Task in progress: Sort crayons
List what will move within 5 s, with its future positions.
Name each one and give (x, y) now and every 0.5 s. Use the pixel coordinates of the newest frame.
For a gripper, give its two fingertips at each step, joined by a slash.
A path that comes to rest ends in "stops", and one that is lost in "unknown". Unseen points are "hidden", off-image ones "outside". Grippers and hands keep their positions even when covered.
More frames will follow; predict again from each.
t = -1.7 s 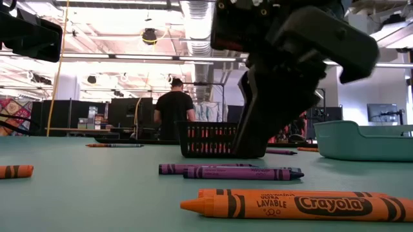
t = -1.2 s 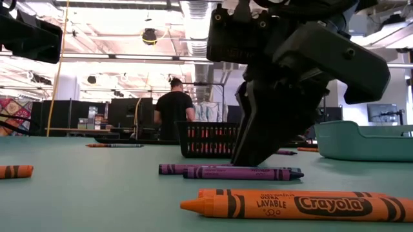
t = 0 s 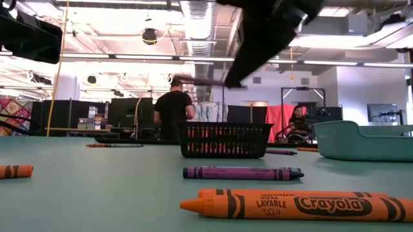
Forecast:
orange crayon: (14, 172) (14, 172) (14, 172) (14, 172) (14, 172) (14, 172) (14, 172) (14, 172) (14, 172) (11, 172) (4, 171)
robot's left gripper: (52, 36)/(34, 31) (52, 37)/(34, 32) (52, 39)/(33, 35) (52, 39)/(33, 35) (52, 41)/(33, 36) (52, 41)/(33, 37) (53, 44)/(35, 42) (52, 48)/(34, 47) stops
robot's right gripper: (229, 88)/(228, 88) (230, 112)/(230, 112) (233, 119)/(234, 119) (238, 120)/(238, 119) (261, 84)/(262, 84) (298, 97)/(300, 97) (322, 130)/(325, 130) (325, 142)/(333, 141) (328, 147)/(334, 146) (330, 152)/(332, 151) (308, 132)/(308, 132)

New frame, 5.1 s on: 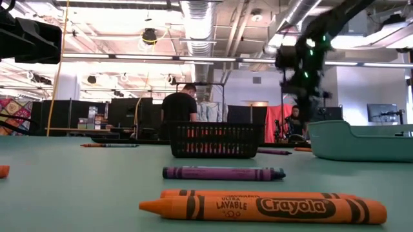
orange crayon: (3, 171) (3, 171) (3, 171) (3, 171) (3, 171) (3, 171) (3, 171) (3, 170) (2, 163) (2, 155) (65, 134)
robot's left gripper: (52, 47)/(34, 46) (52, 47)/(34, 46) (52, 44)/(34, 40) (52, 42)/(34, 37) (51, 59)/(36, 50) outside outside outside outside outside (86, 49)/(85, 49)
robot's right gripper: (302, 123)/(302, 123) (304, 97)/(304, 97) (345, 114)/(345, 114) (352, 125)/(348, 124) (353, 98)/(350, 98) (303, 28)/(303, 29) (299, 55)/(299, 53) (290, 55)/(291, 53) stops

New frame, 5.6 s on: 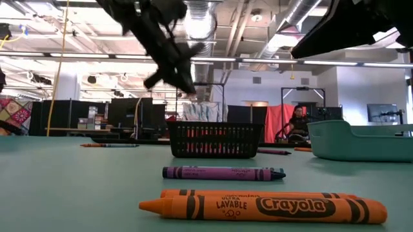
robot's left gripper: (195, 93)/(196, 93) (203, 122)/(205, 120) (192, 102)/(198, 98) (116, 106)/(120, 106) (100, 128)/(103, 129) (115, 134)/(119, 133) (122, 144)/(126, 144) (128, 140)/(132, 140) (101, 140)/(106, 143) (97, 143)/(102, 145) (97, 143)/(101, 145)
robot's right gripper: (293, 54)/(293, 51) (288, 59)/(288, 55) (283, 59)/(283, 54) (277, 64)/(278, 61) (274, 67)/(274, 63) (273, 69)/(274, 66) stops

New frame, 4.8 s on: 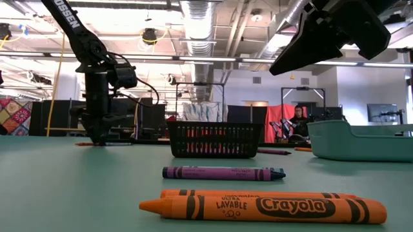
teal crayon: (116, 144) (117, 144) (128, 145) (143, 147) hidden hidden hidden hidden hidden hidden hidden
purple crayon: hidden hidden hidden (115, 146) (115, 146) (115, 147) (115, 147) (116, 146) (117, 146) (125, 138) (159, 103)
robot's left gripper: (97, 143)/(101, 145) (99, 143)/(100, 144) (98, 145)/(98, 145) (87, 147)/(87, 147) (83, 149)/(84, 149) (87, 147)/(88, 146) (100, 139)/(100, 139) (111, 147)/(111, 149) (105, 151)/(105, 152) (117, 141)/(117, 141) (163, 106)/(163, 105)

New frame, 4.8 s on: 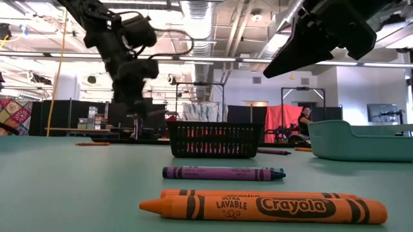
purple crayon: (147, 114) (178, 86) (201, 86) hidden hidden hidden hidden hidden hidden hidden hidden
robot's left gripper: (144, 118)/(144, 118) (182, 85)/(182, 85) (195, 87)/(195, 86) (203, 119)/(203, 119) (203, 116)/(204, 113) (148, 93)/(148, 93) (107, 119)/(109, 121) (98, 130)/(102, 132) (93, 144)/(95, 146) (96, 137)/(99, 140) (97, 135)/(101, 137)
robot's right gripper: (266, 74)/(266, 72) (265, 74)/(266, 71) (264, 73)/(265, 71) (265, 74)/(265, 72) (265, 75)/(266, 72) (266, 76)/(266, 74) (263, 78)/(264, 76) (260, 79)/(261, 77) stops

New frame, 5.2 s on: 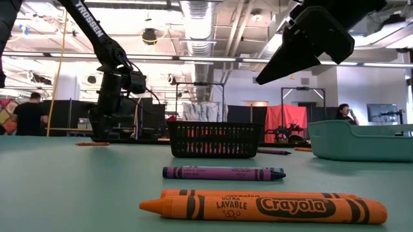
orange crayon: (93, 144) (98, 144) (98, 144) (100, 144) (147, 120) (191, 99) hidden hidden hidden hidden hidden
robot's left gripper: (98, 137)/(102, 139) (103, 142)/(106, 143) (106, 148)/(109, 149) (105, 149)/(106, 149) (155, 119)/(155, 118) (196, 96)/(197, 95) (192, 99)/(196, 96) (191, 101)/(195, 98) (168, 90)/(170, 88) (154, 61)/(149, 55) (140, 52)/(134, 45)
robot's right gripper: (259, 81)/(260, 79) (259, 82)/(260, 80) (259, 83)/(260, 80) (259, 83)/(260, 80) (260, 83)/(260, 80) (259, 82)/(260, 80) (259, 82)/(260, 80) (259, 82)/(260, 80) (272, 82)/(272, 81) outside outside

